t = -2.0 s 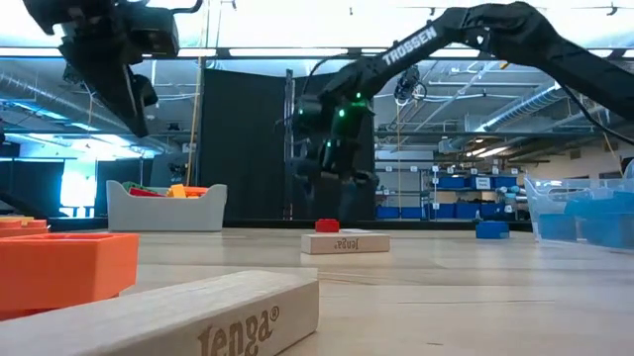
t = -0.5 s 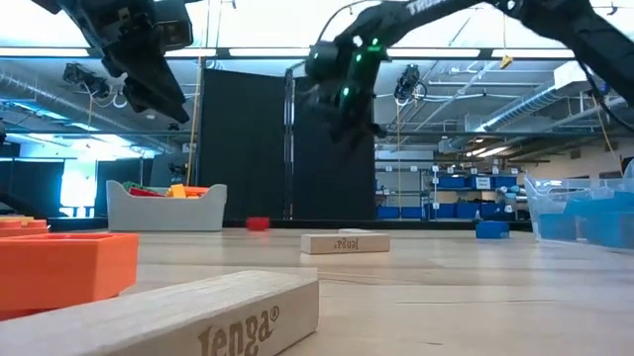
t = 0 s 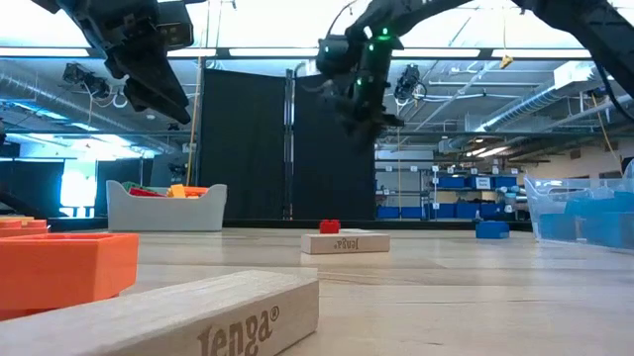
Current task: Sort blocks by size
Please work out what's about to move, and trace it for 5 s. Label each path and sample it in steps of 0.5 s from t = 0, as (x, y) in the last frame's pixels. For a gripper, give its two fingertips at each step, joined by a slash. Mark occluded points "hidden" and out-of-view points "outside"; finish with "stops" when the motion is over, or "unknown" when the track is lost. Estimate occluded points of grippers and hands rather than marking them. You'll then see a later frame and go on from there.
small red block: (330, 227) (330, 227) (330, 227) (329, 226) (327, 224) (328, 224) (356, 191) (450, 133) (535, 131) (546, 168) (558, 205)
robot's left gripper: (187, 121)/(185, 106) (200, 115)/(202, 102) (201, 115)/(202, 102) (201, 115)/(202, 102) (200, 115)/(202, 102) (200, 115)/(202, 102) (203, 112)/(205, 98) (218, 100)/(221, 85) (227, 103)/(234, 89) (227, 96)/(238, 85) (102, 126)/(104, 123)
robot's right gripper: (351, 157)/(356, 158) (324, 195)/(342, 199) (321, 214)/(332, 214) (320, 222)/(326, 222) (321, 237)/(327, 236) (318, 235)/(323, 235) (338, 201)/(347, 204) (436, 131)/(446, 140) (553, 135)/(565, 149) (579, 129)/(583, 147) (536, 105)/(539, 125)

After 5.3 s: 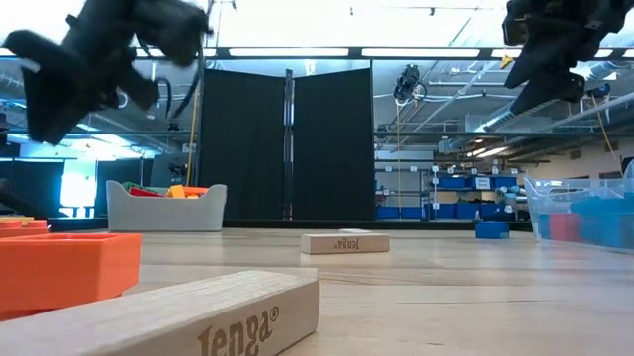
robot's left gripper: (52, 140)/(39, 138) (24, 186)/outside (16, 206)/outside (3, 226)/outside (71, 225)/(51, 225) (25, 203)/(1, 200) outside outside (42, 234)/(28, 238) (14, 213)/outside outside
robot's right gripper: (508, 89)/(512, 113) (498, 89)/(505, 114) (495, 88)/(503, 113) (492, 86)/(501, 111) (485, 85)/(495, 109) (485, 84)/(494, 108) (482, 84)/(490, 107) (478, 81)/(486, 104) stops

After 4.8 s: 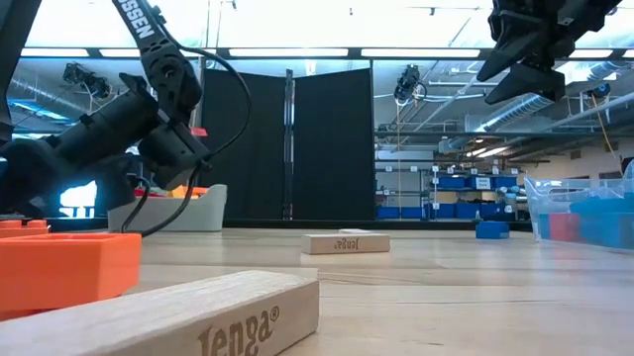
yellow block: hidden hidden hidden hidden hidden (12, 221) (23, 221) (48, 214) (131, 179) (175, 166) (160, 186)
robot's left gripper: outside (27, 196)/(13, 198) (12, 185)/outside (4, 199)/outside outside outside (32, 222)/(7, 228) (53, 223)/(41, 226) (198, 151)/(198, 151) (181, 163)/(187, 163) (175, 162)/(186, 163)
robot's right gripper: (478, 82)/(486, 103) (478, 82)/(485, 103) (478, 82)/(486, 103) (471, 75)/(479, 97) (471, 74)/(479, 96) (471, 74)/(479, 96) (471, 74)/(479, 96) (472, 73)/(480, 95) (472, 73)/(480, 95) (469, 69)/(477, 92) (468, 67)/(475, 90)

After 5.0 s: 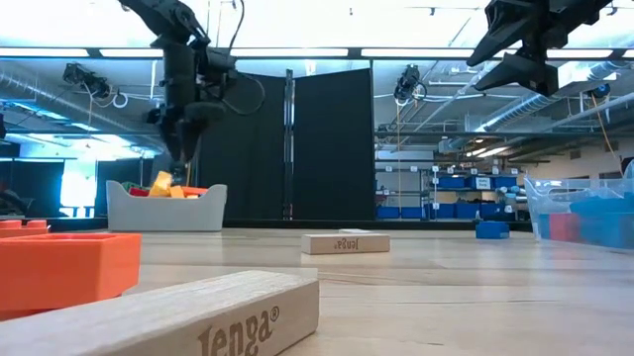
wooden Jenga block: (359, 236) (359, 236) (359, 236) (359, 236) (359, 236) (363, 236) (385, 237) (398, 207) (435, 96) (418, 74) (409, 67)
robot's left gripper: (175, 162)/(186, 163) (216, 122)/(227, 120) (236, 133)/(243, 128) (217, 152)/(223, 146) (216, 150)/(220, 144) (218, 149)/(221, 143) (221, 148)/(224, 141) (236, 140)/(241, 132) (304, 77)/(313, 59) (363, 62)/(381, 48) (376, 52)/(399, 44)
robot's right gripper: (468, 67)/(475, 90) (461, 64)/(467, 86) (408, 49)/(411, 78) (355, 93)/(372, 107) (344, 186)/(380, 196) (345, 231)/(383, 237) (379, 244)/(404, 243) (401, 218)/(411, 215) (455, 106)/(462, 103) (413, 83)/(417, 84) (406, 79)/(411, 76)

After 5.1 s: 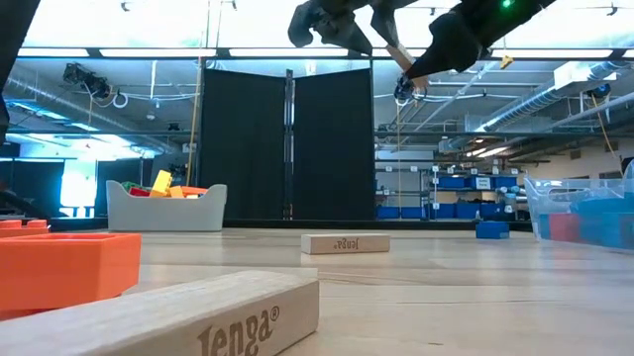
wooden Jenga block: (407, 65) (408, 44) (408, 33) (409, 28) (401, 32) (358, 32) (208, 61) hidden hidden hidden hidden
robot's left gripper: (374, 51)/(397, 43) (375, 38)/(399, 31) (388, 27)/(411, 15) (406, 39)/(421, 26) (412, 37)/(418, 30) (366, 35)/(373, 30) (232, 63)/(238, 60) outside outside outside outside
robot's right gripper: (408, 78)/(413, 74) (409, 57)/(414, 53) (408, 47)/(413, 44) (407, 41)/(412, 38) (405, 48)/(413, 42) (428, 75)/(442, 65) (442, 85)/(455, 98) (445, 64)/(458, 94) (462, 42)/(472, 81) (472, 35)/(479, 76) (468, 37)/(469, 73)

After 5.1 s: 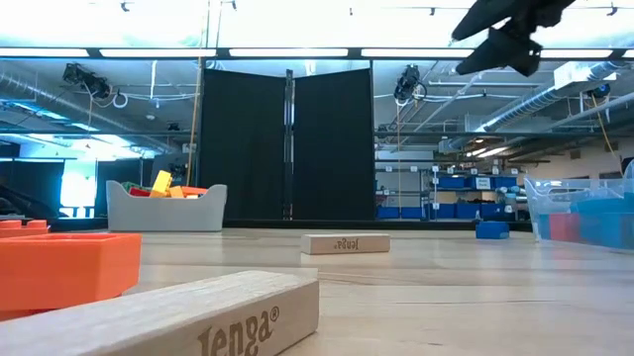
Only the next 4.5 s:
robot's left gripper: outside outside/(15, 98) (214, 127)/(232, 103) (247, 145)/(260, 130) (243, 157)/(252, 148) (238, 161)/(246, 154) (239, 161)/(246, 154) (239, 161)/(246, 153) (248, 158)/(257, 149) (248, 158)/(257, 147)
robot's right gripper: (455, 41)/(458, 73) (413, 60)/(419, 73) (455, 149)/(440, 150) (479, 195)/(451, 197) (496, 222)/(466, 224) (450, 228)/(429, 224) (443, 179)/(444, 180) (513, 180)/(521, 180) (555, 218)/(560, 215) (552, 231)/(552, 229)

